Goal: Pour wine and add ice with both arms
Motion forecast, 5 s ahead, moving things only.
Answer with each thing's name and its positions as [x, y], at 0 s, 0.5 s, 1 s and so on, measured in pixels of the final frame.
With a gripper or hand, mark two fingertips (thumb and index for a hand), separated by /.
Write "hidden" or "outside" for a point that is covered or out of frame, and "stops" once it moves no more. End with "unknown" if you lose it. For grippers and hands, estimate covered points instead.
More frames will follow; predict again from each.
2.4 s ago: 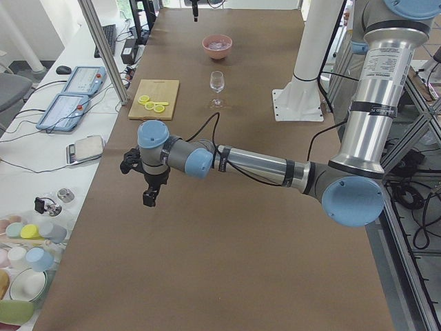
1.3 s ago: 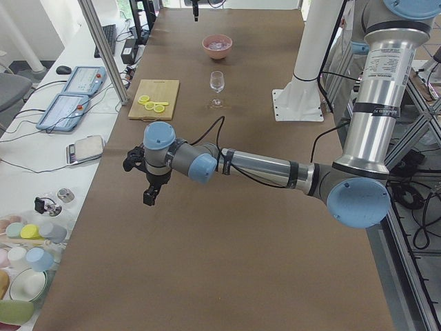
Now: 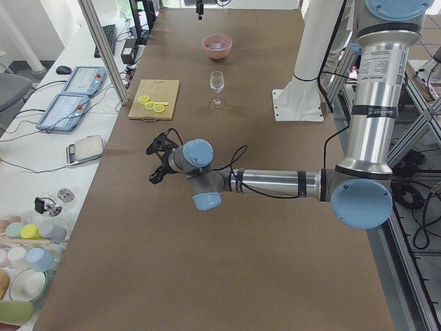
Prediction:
robot's left gripper: [151, 178]/[165, 162] [156, 169]/[169, 154] [167, 168]/[179, 154] [174, 161]/[185, 148] [170, 159]/[180, 146] [164, 156]/[174, 144] [162, 156]/[173, 144] [163, 156]/[173, 144] stops

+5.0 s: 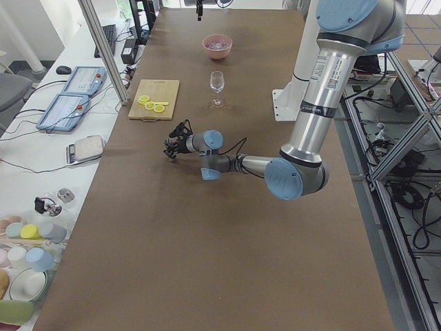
steel jigger: [170, 150] [170, 137] [172, 123] [178, 107] [185, 91] [192, 75] [195, 73] [202, 73] [210, 73] stops
human hand: outside outside outside outside [369, 96]/[374, 101] [381, 139]/[386, 145] [413, 194]/[420, 203] outside outside outside outside
robot's left gripper: [164, 153]/[170, 146] [167, 146]/[169, 143] [169, 123]/[171, 120] [173, 107]/[176, 105] [183, 94]/[186, 92] [189, 78]/[192, 76] [190, 73]/[194, 72] [196, 76]/[199, 76] [208, 75]/[211, 76] [206, 74]/[209, 76] [203, 69]/[205, 72]
robot's right gripper: [199, 21]/[197, 14] [199, 21]/[197, 14] [198, 20]/[196, 13] [197, 15]/[196, 8] [200, 11]/[199, 4] [200, 7]/[200, 1] stops

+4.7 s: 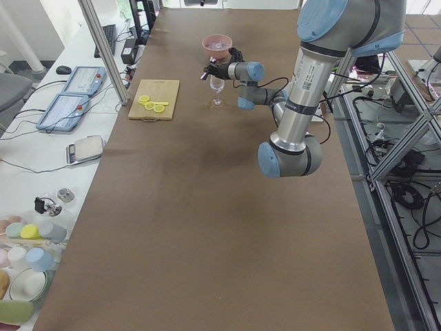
steel jigger: [208, 70] [206, 72] [205, 73] [204, 74] [203, 74] [202, 73] [202, 70] [195, 79] [182, 97] [169, 115] [160, 133]
robot's left gripper: [204, 71]/[207, 73] [202, 72]/[204, 74] [200, 74]/[202, 76] [200, 74]/[202, 77] [198, 74]/[200, 77] [197, 72]/[199, 76] [198, 70]/[199, 74] [200, 65]/[201, 68] [194, 80]/[197, 81] [166, 113]/[169, 111] [153, 139]/[155, 136]

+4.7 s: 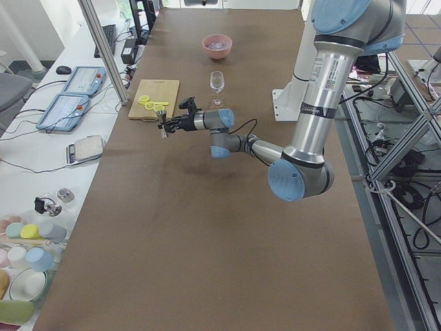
steel jigger: [163, 124] [157, 141] [151, 159] [148, 173] [152, 173] [156, 174] stops
robot's left gripper: [158, 128]/[160, 126] [151, 152]/[153, 149] [145, 169]/[145, 165] [145, 178]/[145, 174] [149, 179]/[150, 175] [149, 180]/[151, 171] [153, 182]/[157, 166] [163, 186]/[168, 169] [178, 181]/[183, 164] [170, 189]/[175, 170] [163, 199]/[171, 179]
robot's right gripper: [203, 6]/[204, 2] [205, 10]/[205, 6] [206, 13]/[206, 9] [206, 14]/[206, 9] [207, 14]/[206, 9] [207, 13]/[206, 9] [207, 13]/[206, 9] [207, 13]/[206, 9] [207, 13]/[206, 9] [208, 16]/[207, 11] [215, 32]/[215, 26]

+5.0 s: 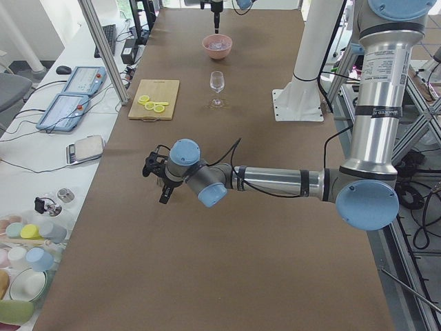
clear ice cube: [218, 46] [218, 46] [218, 46] [218, 46] [218, 47] [218, 52] [217, 56] [217, 62] [217, 71] [217, 78] [217, 86]
robot's left gripper: [163, 199]/[171, 179] [159, 198]/[168, 178] [157, 195]/[165, 176] [155, 194]/[163, 174] [155, 195]/[163, 175] [156, 196]/[164, 176] [156, 199]/[164, 179] [156, 201]/[163, 181] [153, 204]/[160, 183] [153, 206]/[160, 185] [152, 212]/[158, 190]
robot's right gripper: [216, 33]/[216, 27] [220, 44]/[220, 38] [218, 47]/[218, 42] [218, 47]/[218, 43] [218, 47]/[218, 44] [210, 39]/[211, 37] [211, 45]/[212, 43] [216, 64]/[217, 62] [215, 72]/[216, 69] [212, 71]/[214, 66] [204, 53]/[205, 47]

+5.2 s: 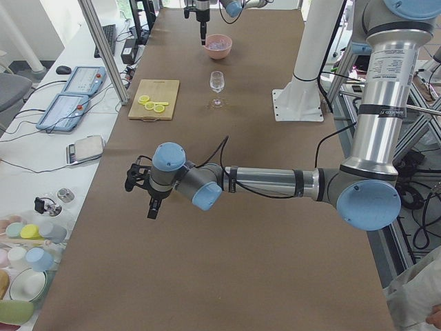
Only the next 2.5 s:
human hand: [433, 309]/[427, 321] [433, 310]/[428, 322] [434, 311]/[428, 323] [432, 309]/[426, 321] [427, 306]/[421, 317] [420, 302]/[414, 312]
robot's left gripper: [152, 215]/[158, 193] [155, 229]/[162, 207] [157, 230]/[164, 208] [151, 222]/[160, 200] stops
robot's right gripper: [203, 46]/[203, 39] [204, 25]/[202, 18] [207, 15]/[205, 8] stops

